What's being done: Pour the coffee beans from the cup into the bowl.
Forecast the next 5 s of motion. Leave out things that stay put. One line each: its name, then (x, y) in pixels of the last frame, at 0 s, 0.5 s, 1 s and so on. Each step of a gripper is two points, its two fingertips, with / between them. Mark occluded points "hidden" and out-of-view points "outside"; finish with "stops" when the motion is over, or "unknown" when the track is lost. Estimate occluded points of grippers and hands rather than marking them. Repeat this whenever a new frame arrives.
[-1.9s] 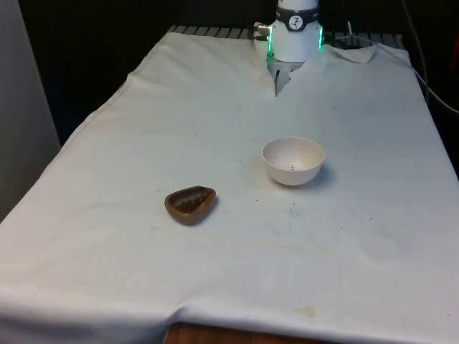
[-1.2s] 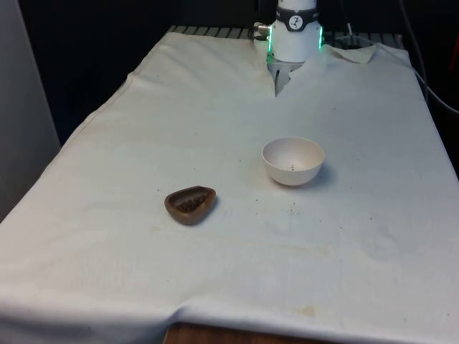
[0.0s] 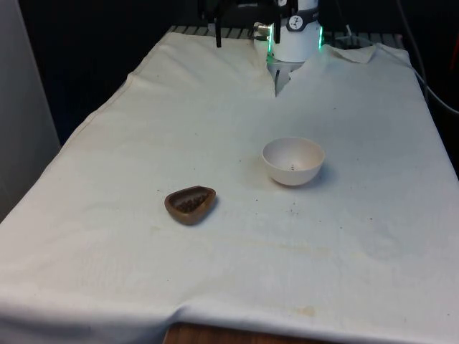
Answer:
black robot gripper: (219, 47)/(278, 42) (213, 72)/(270, 67) (202, 91)/(258, 85) (187, 107)/(243, 100) (170, 126)/(225, 117) (154, 146)/(209, 135) (146, 167)/(200, 154) (137, 187)/(190, 172) (136, 200)/(188, 183) (136, 210)/(186, 192) (139, 218)/(187, 198)

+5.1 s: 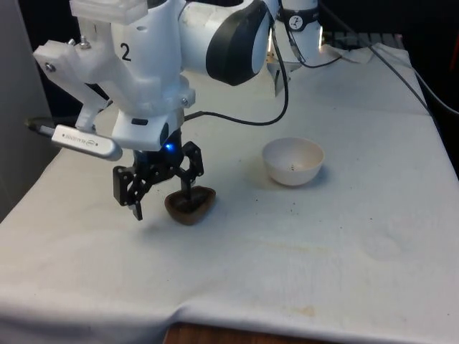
brown wooden cup: (190, 205) (190, 205) (190, 205) (190, 205) (190, 205) (189, 205) (188, 205) (188, 204) (189, 202) (187, 181) (186, 164)
black robot gripper: (140, 219)/(188, 199) (146, 221)/(192, 201) (147, 222)/(193, 202) (150, 221)/(194, 200) (153, 220)/(192, 201) (159, 219)/(184, 204) (164, 218)/(176, 207) (167, 217)/(173, 209) (167, 217)/(174, 209) (164, 197)/(171, 190) (163, 180)/(169, 173)

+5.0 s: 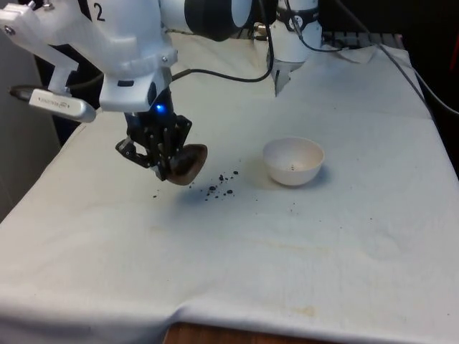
brown wooden cup: (186, 164) (187, 153) (189, 142) (191, 129) (194, 118) (196, 112) (198, 110) (200, 109) (202, 109) (199, 110) (196, 113)
black robot gripper: (163, 180)/(169, 173) (164, 168)/(171, 161) (166, 156)/(173, 150) (169, 143)/(176, 138) (172, 133)/(180, 128) (174, 126)/(182, 120) (176, 123)/(184, 118) (177, 121)/(186, 117) (179, 120)/(187, 115) (176, 120)/(185, 116) (173, 120)/(181, 117)

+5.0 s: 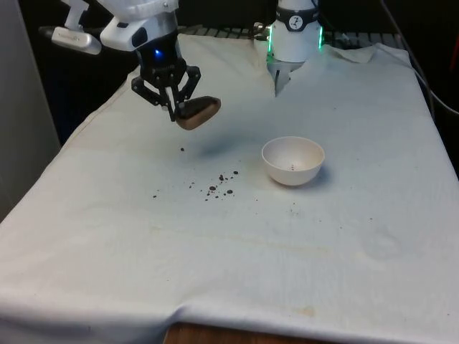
brown wooden cup: (196, 113) (191, 109) (190, 101) (191, 91) (193, 86) (209, 91) (225, 97) (235, 102) (237, 108) (245, 112) (252, 109)
black robot gripper: (173, 120)/(181, 117) (167, 116)/(175, 113) (166, 107)/(174, 104) (166, 96)/(174, 94) (167, 91)/(176, 89) (183, 95)/(191, 93) (199, 100)/(207, 98) (207, 105)/(216, 102) (209, 109)/(217, 107) (217, 112)/(226, 109) (224, 107)/(233, 106)

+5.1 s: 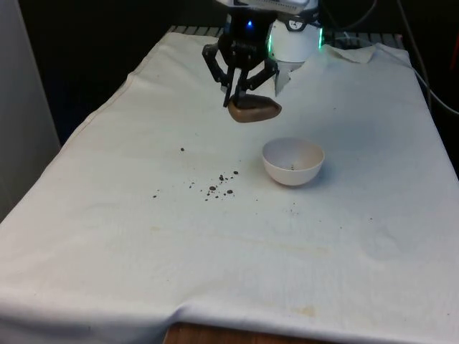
brown wooden cup: (253, 108) (254, 106) (252, 106) (252, 106) (254, 103) (257, 101) (260, 102) (264, 102) (268, 102) (275, 102) (280, 101)
black robot gripper: (225, 106)/(234, 105) (226, 101)/(235, 102) (225, 99)/(234, 100) (225, 96)/(234, 97) (230, 89)/(238, 92) (235, 84)/(242, 88) (240, 82)/(246, 87) (245, 80)/(250, 86) (251, 79)/(256, 84) (259, 78)/(264, 84) (267, 75)/(272, 81)

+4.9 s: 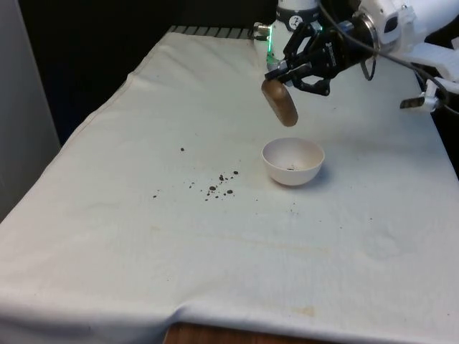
brown wooden cup: (280, 102) (283, 93) (288, 84) (290, 80) (293, 68) (296, 62) (299, 56) (293, 61) (285, 69) (275, 71) (265, 71)
black robot gripper: (266, 77)/(271, 83) (272, 67)/(276, 74) (279, 56)/(283, 63) (284, 51)/(287, 59) (290, 39)/(291, 47) (294, 32)/(294, 40) (298, 25)/(298, 34) (291, 30)/(291, 39) (281, 38)/(283, 46) (271, 42)/(273, 49) (260, 42)/(262, 49)

